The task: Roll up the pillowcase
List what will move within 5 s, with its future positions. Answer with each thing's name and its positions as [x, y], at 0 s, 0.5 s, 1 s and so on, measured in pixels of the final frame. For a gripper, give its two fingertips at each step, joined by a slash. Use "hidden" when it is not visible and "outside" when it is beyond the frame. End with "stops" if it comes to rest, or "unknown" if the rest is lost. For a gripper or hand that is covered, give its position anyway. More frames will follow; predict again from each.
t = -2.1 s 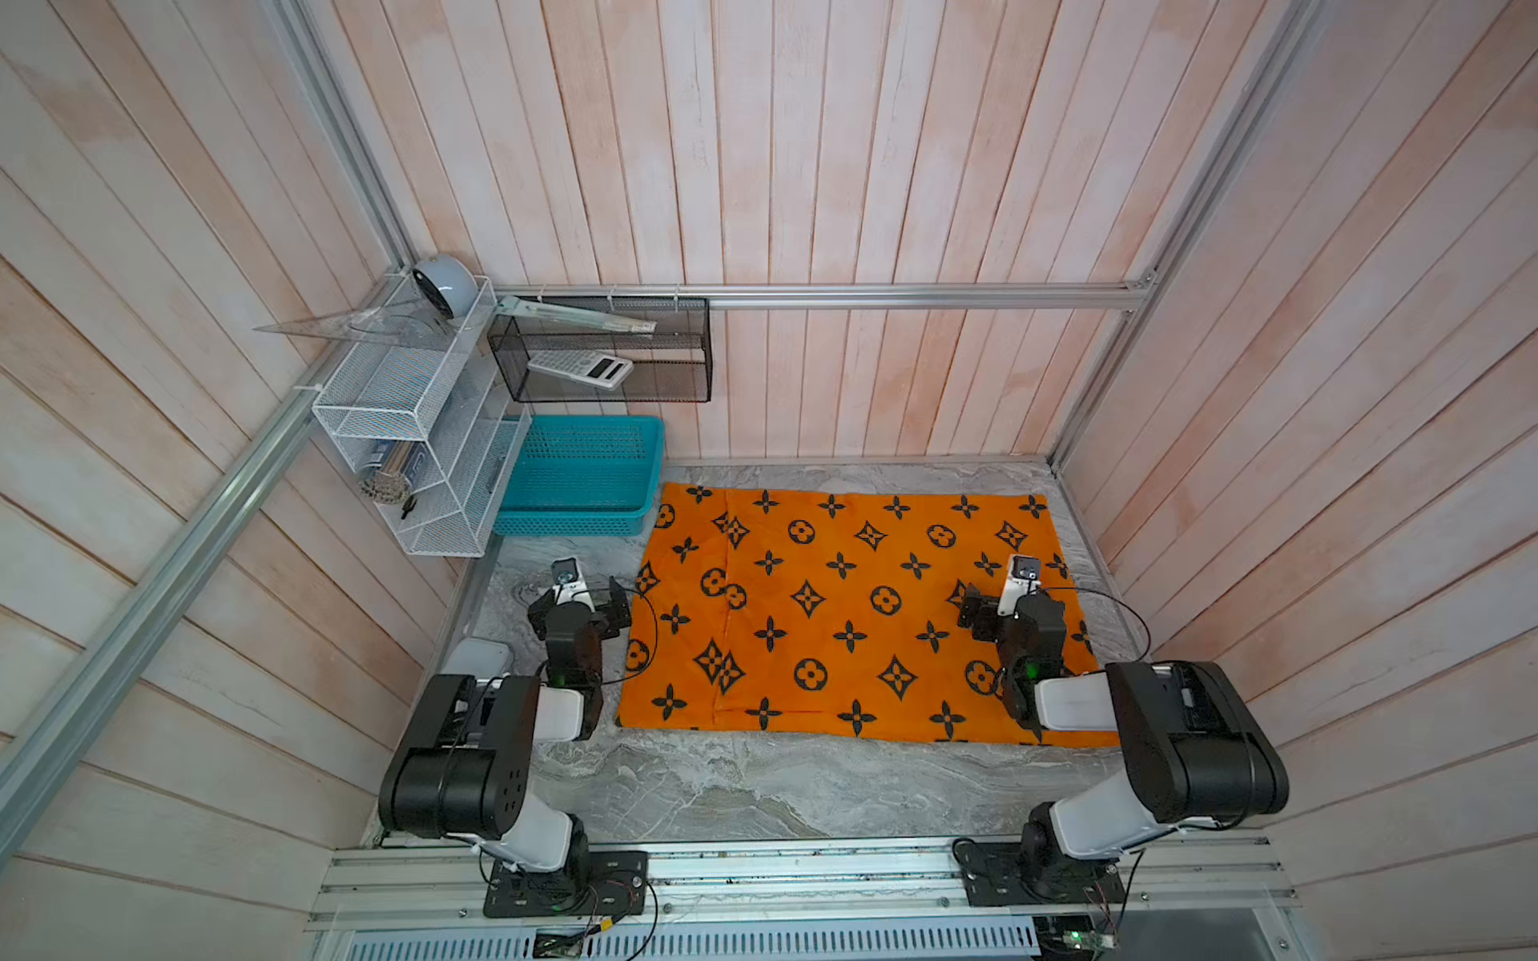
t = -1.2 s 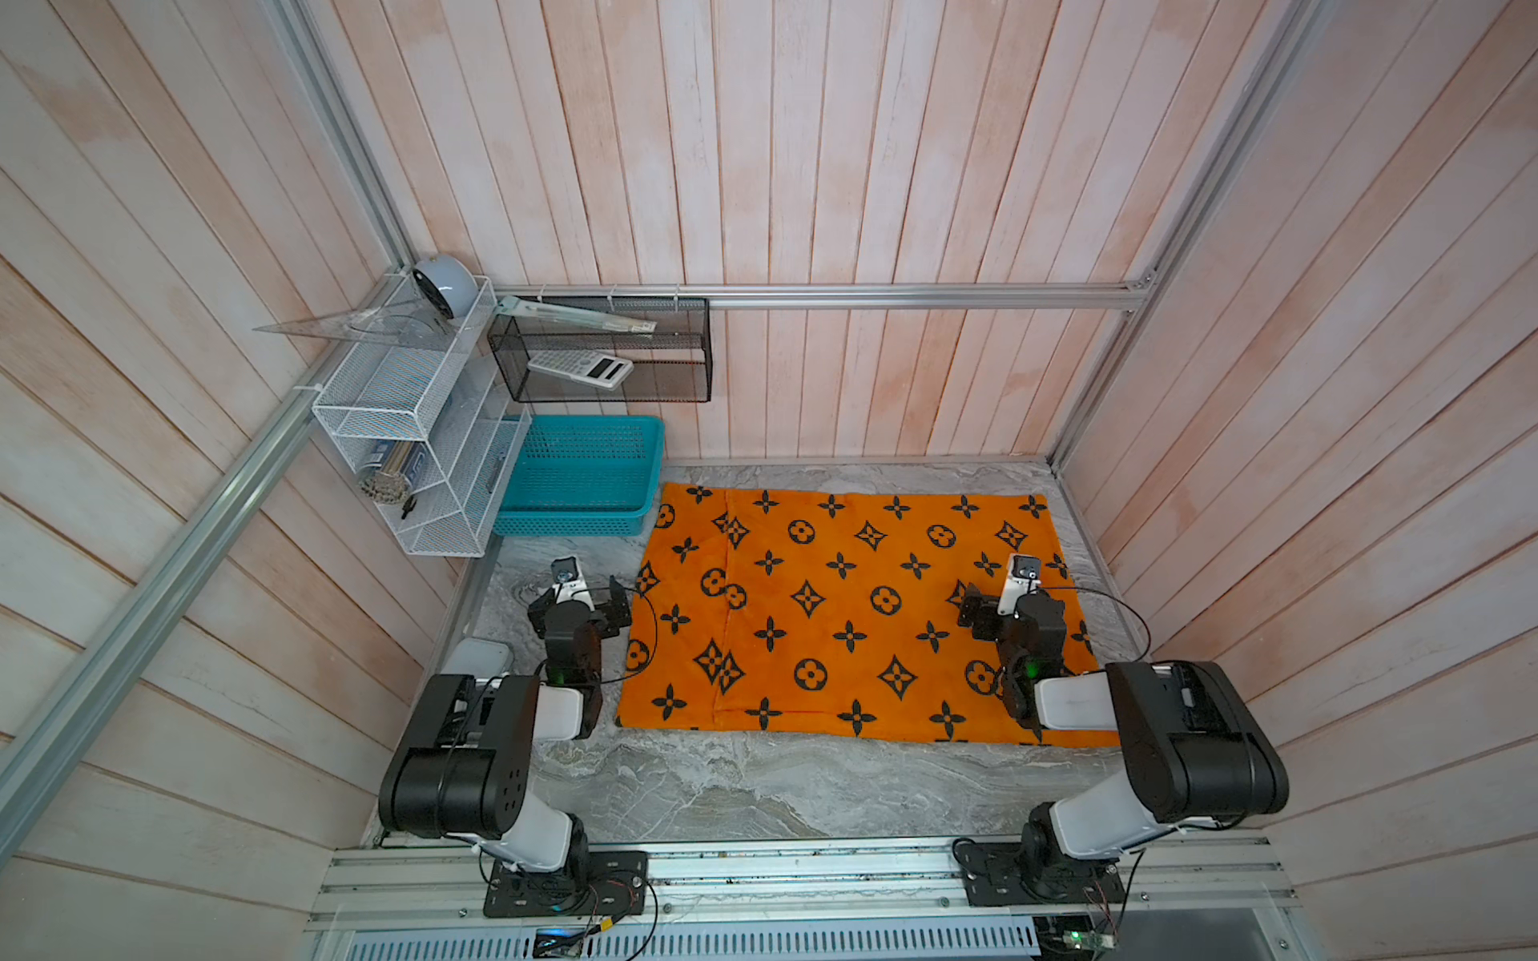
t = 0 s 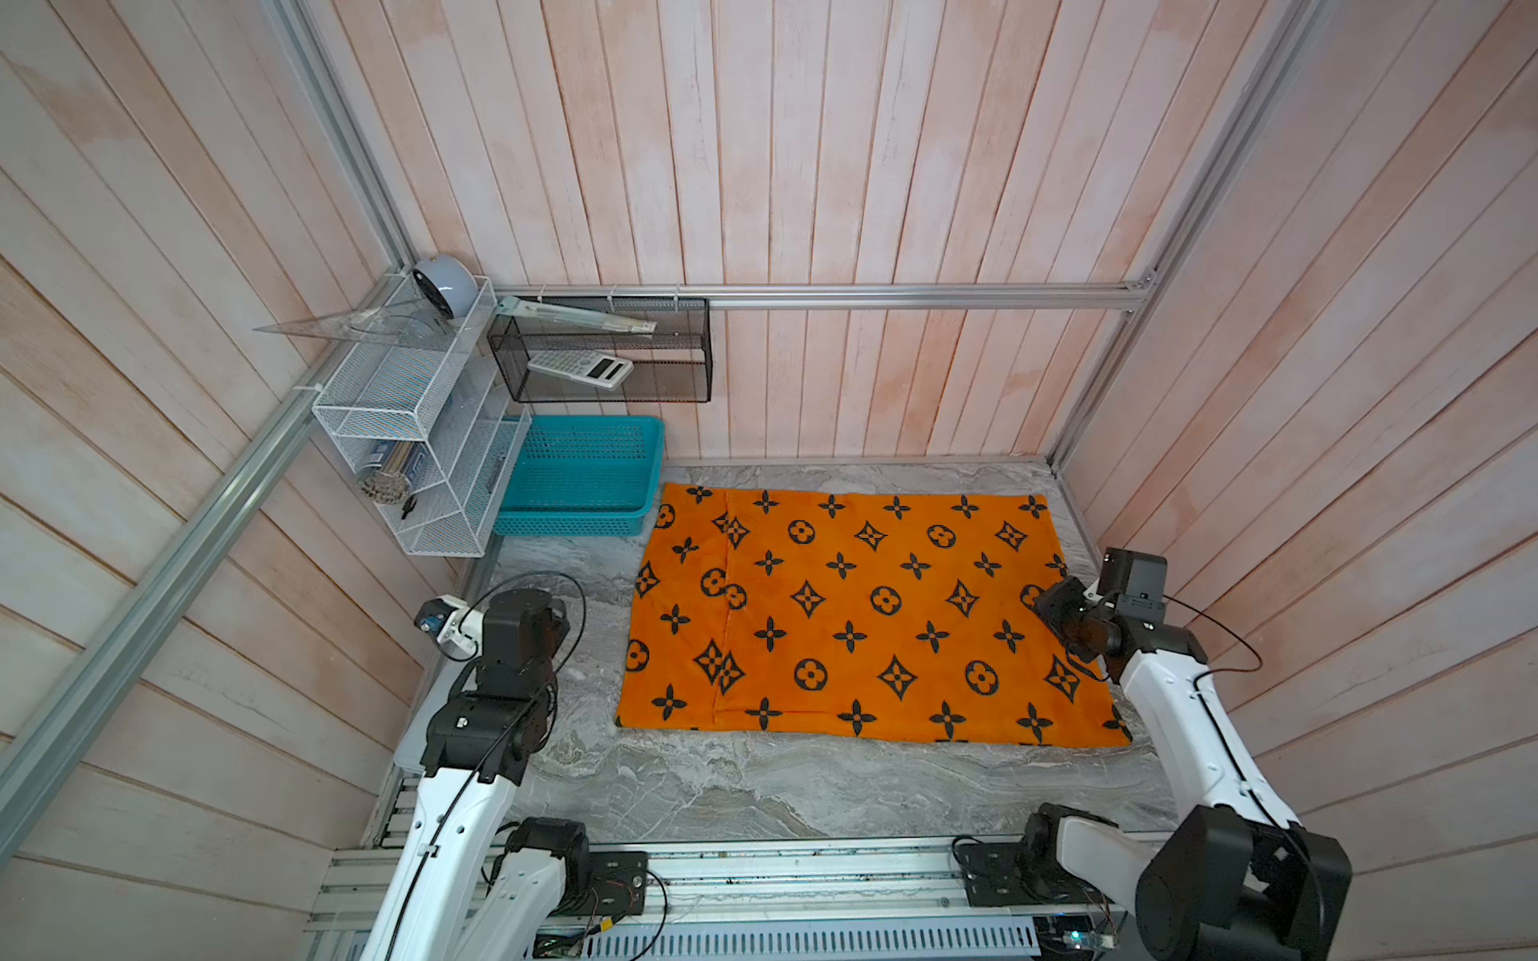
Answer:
orange patterned pillowcase: [865, 615] [865, 615] [865, 615] [865, 615] [865, 615] [865, 615] [865, 615] [861, 594] [860, 567] [860, 540] [860, 533]
robot's left gripper: [522, 619]/[524, 617] [564, 750]/[584, 708] [606, 748]/[623, 715] [621, 733]/[630, 714] [626, 725]/[627, 723] [627, 723]/[628, 722] [627, 719]/[628, 718] [640, 638]/[641, 637] [646, 498]/[647, 496] [660, 458]/[661, 457] [654, 447]/[677, 421]
robot's right gripper: [1039, 597]/[1054, 615] [1046, 652]/[1073, 689] [1052, 675]/[1079, 712] [1061, 676]/[1087, 713] [1091, 693]/[1116, 737] [1092, 730]/[1109, 770] [1090, 730]/[1091, 733] [1092, 647]/[1093, 650] [1082, 537]/[1083, 540] [1057, 487]/[1058, 490] [1049, 463]/[1053, 479]

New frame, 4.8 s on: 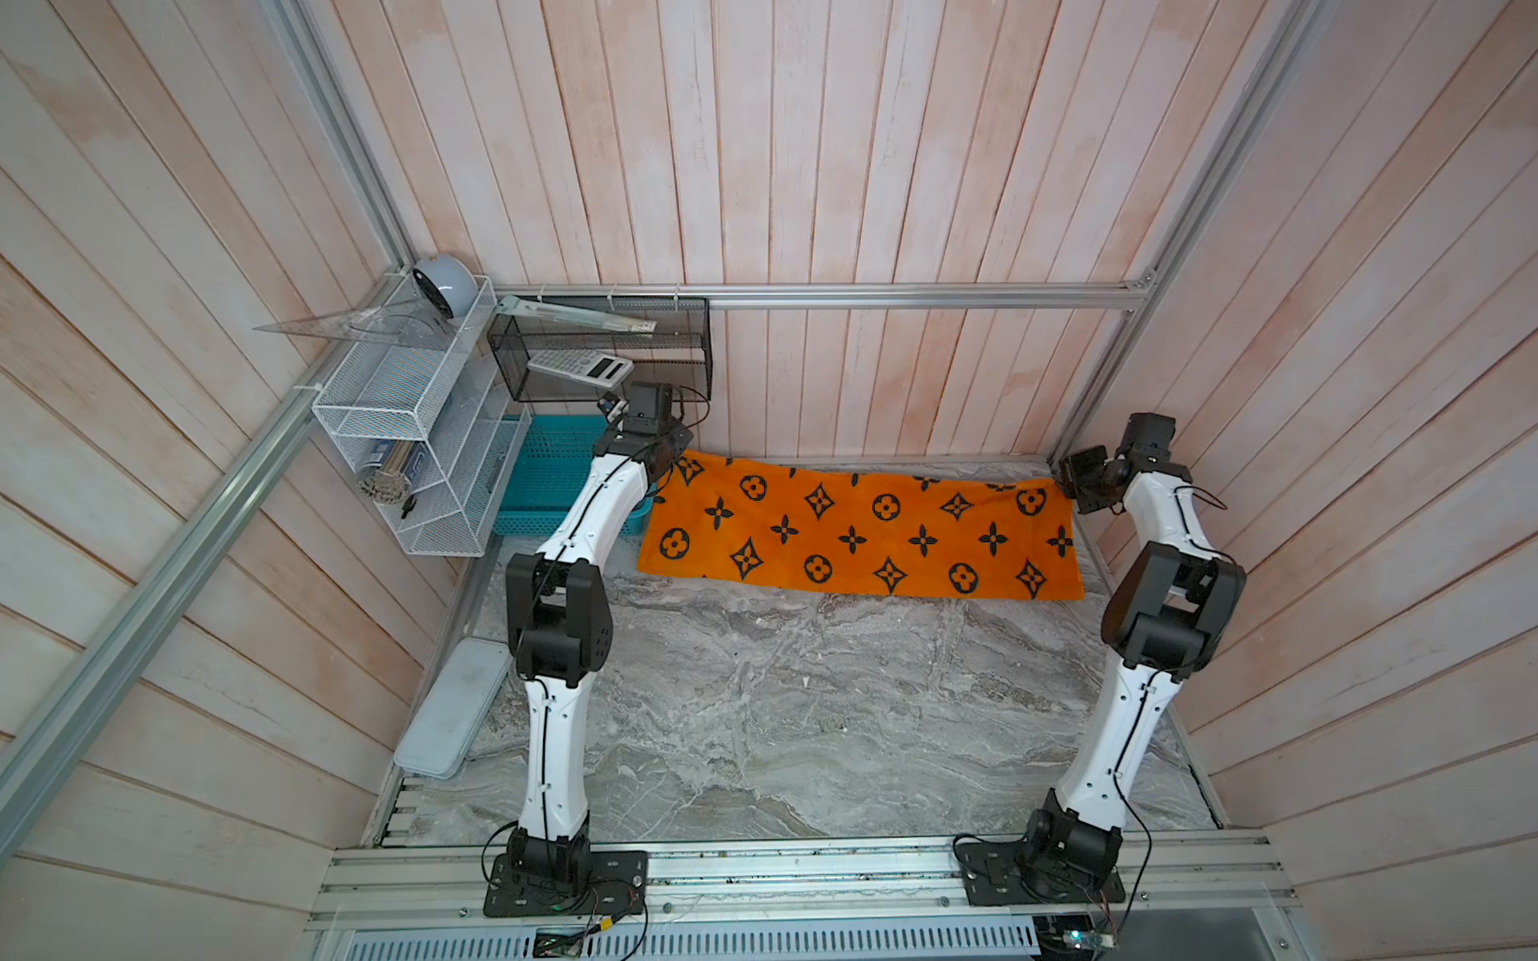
orange patterned pillowcase: [860, 531] [860, 538] [860, 538] [853, 560] [842, 597] [827, 608] [822, 608] [807, 606] [800, 605] stops
robot's left gripper: [666, 444]/[671, 439] [677, 436]/[710, 409] [775, 499]/[775, 498] [766, 557]/[767, 556] [737, 558]/[737, 558] [750, 557]/[765, 549] [845, 603]/[847, 603] [791, 596]/[792, 596] [789, 595]/[789, 595] [787, 597]/[789, 596] [775, 613]/[816, 598]
robot's right gripper: [1054, 476]/[1054, 478] [1041, 480]/[1046, 496] [1008, 531]/[1009, 532] [995, 581]/[997, 582] [941, 669]/[942, 670] [951, 669]/[955, 672] [999, 669]/[1012, 684] [991, 694]/[1005, 709] [963, 685]/[980, 700] [952, 683]/[960, 690] [955, 680]/[957, 682]

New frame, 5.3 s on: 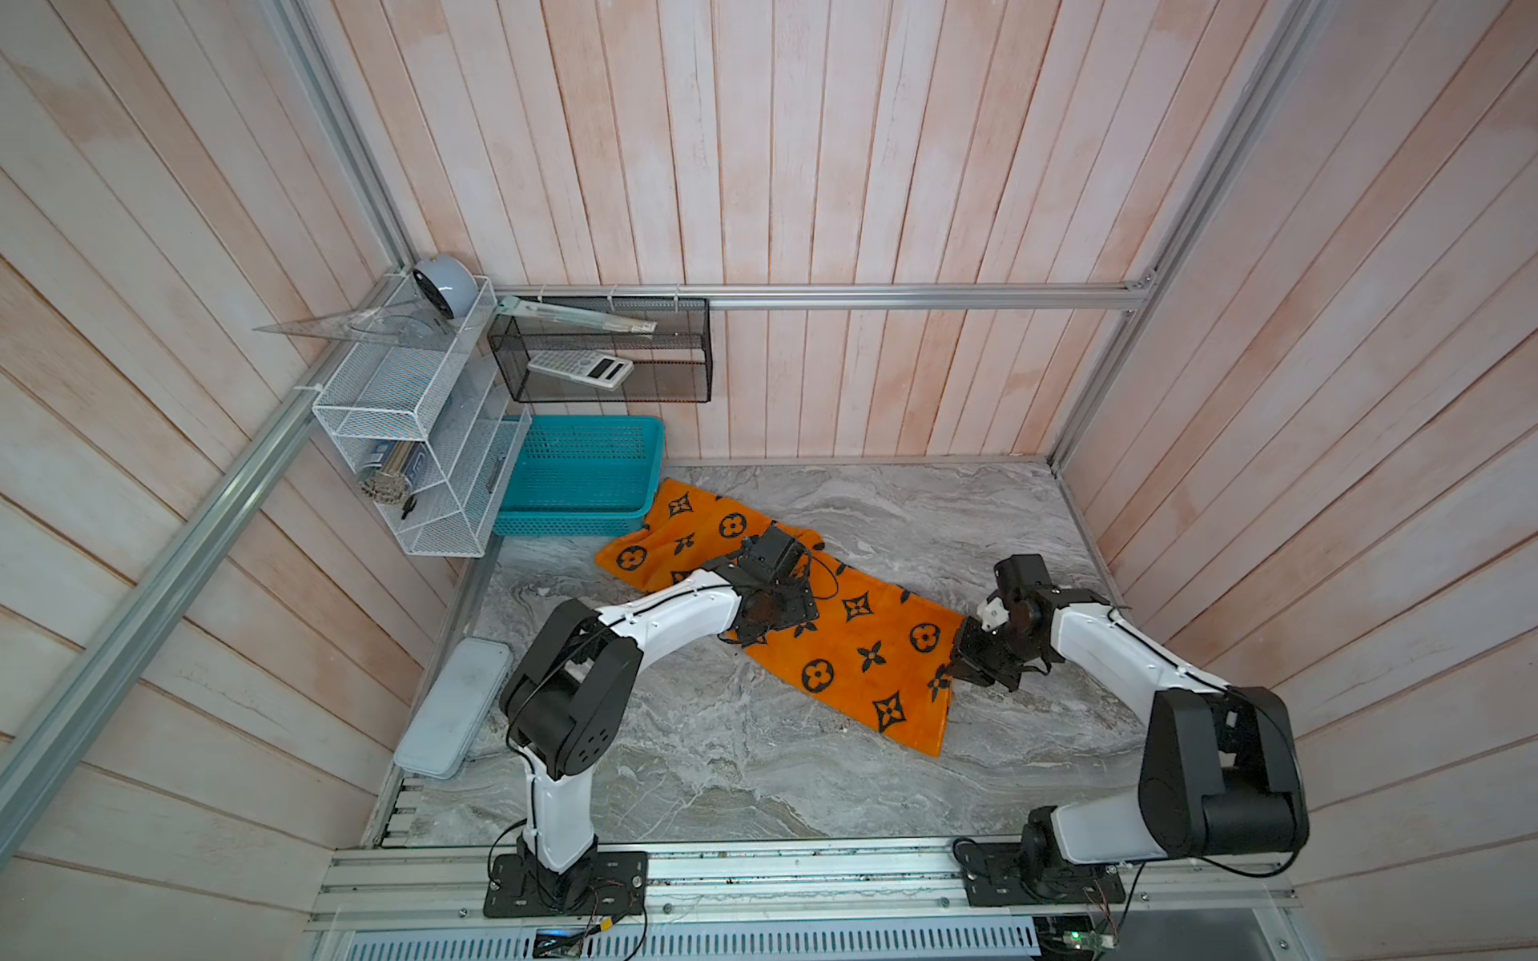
robot's left gripper: [763, 624]/[810, 609] [751, 630]/[800, 614] [759, 645]/[809, 630] [820, 661]/[864, 656] [858, 685]/[892, 692] [856, 687]/[871, 691] [818, 674]/[859, 674] [794, 653]/[837, 650] [778, 649]/[820, 645] [794, 654]/[837, 652] [836, 678]/[873, 682]
robot's right gripper: [948, 671]/[951, 673] [905, 650]/[910, 652] [870, 645]/[889, 656] [894, 599]/[914, 617] [931, 635]/[951, 656] [896, 667]/[919, 685] [904, 671]/[906, 672] [953, 692]/[956, 694] [923, 670]/[934, 674] [873, 651]/[890, 658] [866, 635]/[886, 648]

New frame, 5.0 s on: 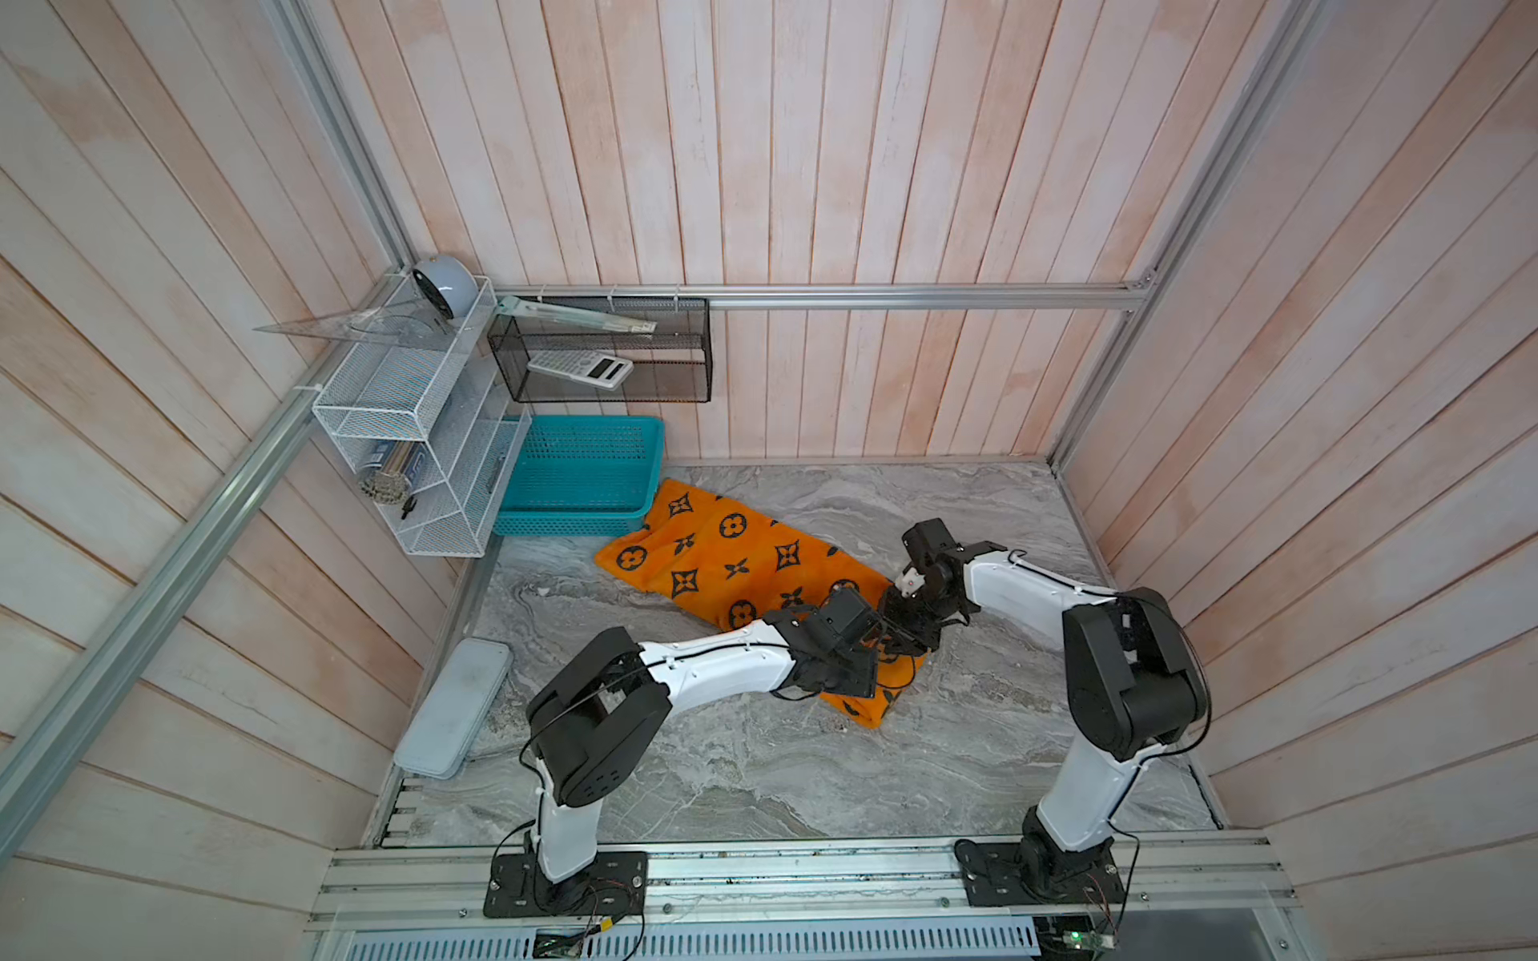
orange patterned pillowcase: [767, 593] [770, 593] [771, 593] [775, 595] [810, 615] [811, 617] [797, 610] stops
robot's left gripper: [836, 675]/[875, 680] [825, 685]/[856, 688] [825, 685]/[856, 688] [808, 675]/[853, 675] [768, 645]/[815, 645] [767, 656]/[813, 657] [769, 658]/[815, 658] [806, 658]/[852, 660] [818, 680]/[859, 683] stops
robot's right gripper: [865, 637]/[885, 649] [898, 618]/[930, 643] [895, 659]/[923, 680] [898, 667]/[901, 669] [961, 697]/[964, 700] [937, 671]/[954, 683] [886, 644]/[910, 657] [858, 635]/[880, 649] [867, 624]/[892, 642] [903, 663]/[931, 687] [894, 666]/[911, 682]

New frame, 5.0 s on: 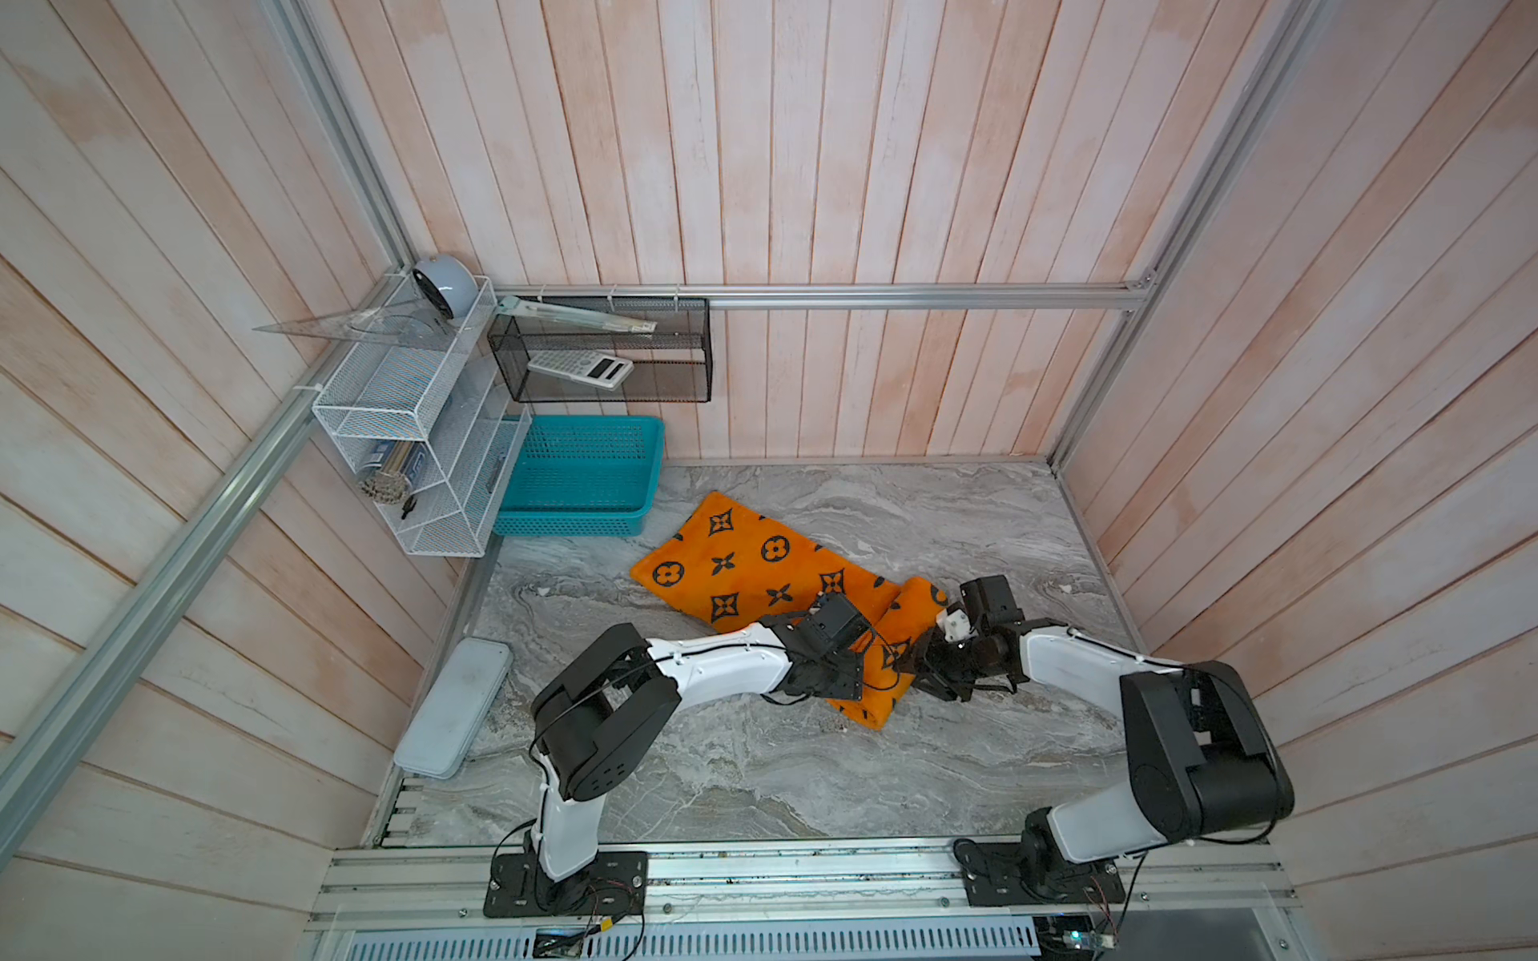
orange patterned pillowcase: [793, 603] [815, 617] [818, 622] [805, 618] [791, 612] [783, 608] [785, 608] [795, 612] [812, 623] [829, 635] [832, 640]
robot's left gripper: [816, 680]/[858, 684] [786, 656]/[843, 656] [753, 651]/[809, 648] [749, 661]/[803, 658] [741, 653]/[796, 648] [792, 651]/[846, 652] [786, 662]/[833, 664] [787, 664]/[834, 666] [788, 665]/[835, 667] [765, 646]/[821, 642] [749, 652]/[803, 648]
robot's right gripper: [894, 666]/[911, 682] [925, 685]/[928, 687] [932, 691]/[938, 695] [891, 660]/[913, 673] [850, 641]/[873, 654] [827, 629]/[849, 644] [840, 615]/[865, 635] [879, 660]/[906, 685] [868, 654]/[882, 669] [899, 678]/[902, 680] [913, 684]/[926, 694]

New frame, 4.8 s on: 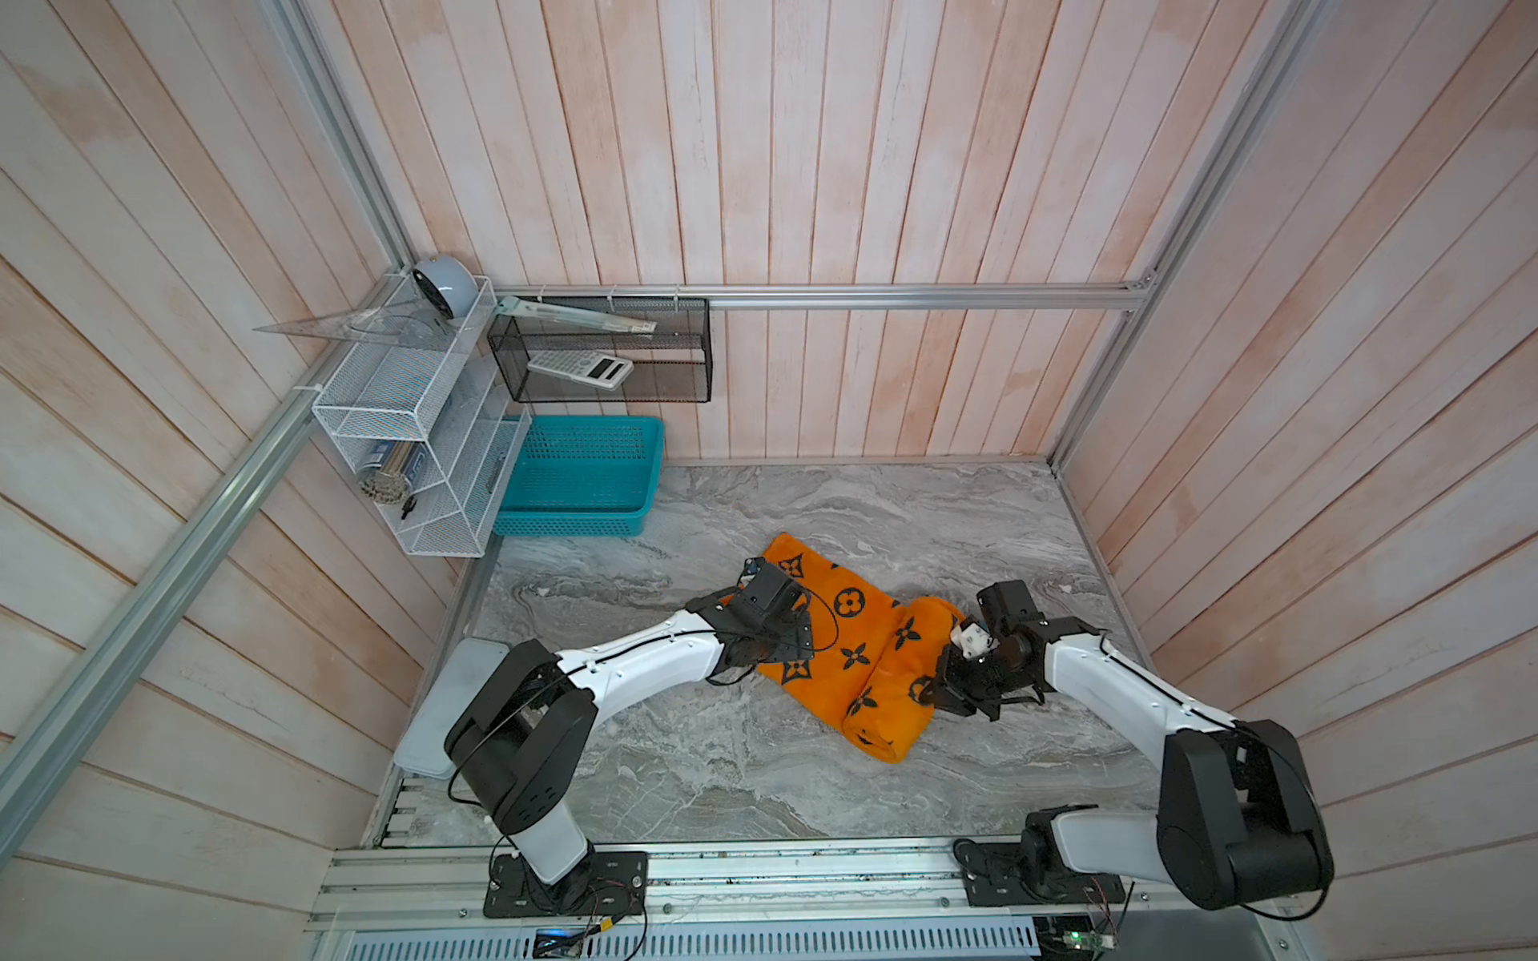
orange patterned pillowcase: [839, 644] [824, 635] [807, 629] [798, 622] [795, 620] [795, 620] [795, 620] [804, 623] [850, 638] [845, 628] [826, 611]
robot's right gripper: [921, 698]/[924, 701] [889, 659]/[910, 673] [852, 634]/[875, 646] [806, 618]/[826, 631] [803, 613]/[822, 627] [853, 607]/[873, 633] [847, 644]/[872, 671] [843, 655]/[848, 659] [897, 671]/[917, 687] [858, 625]/[902, 655] [835, 596]/[878, 623]

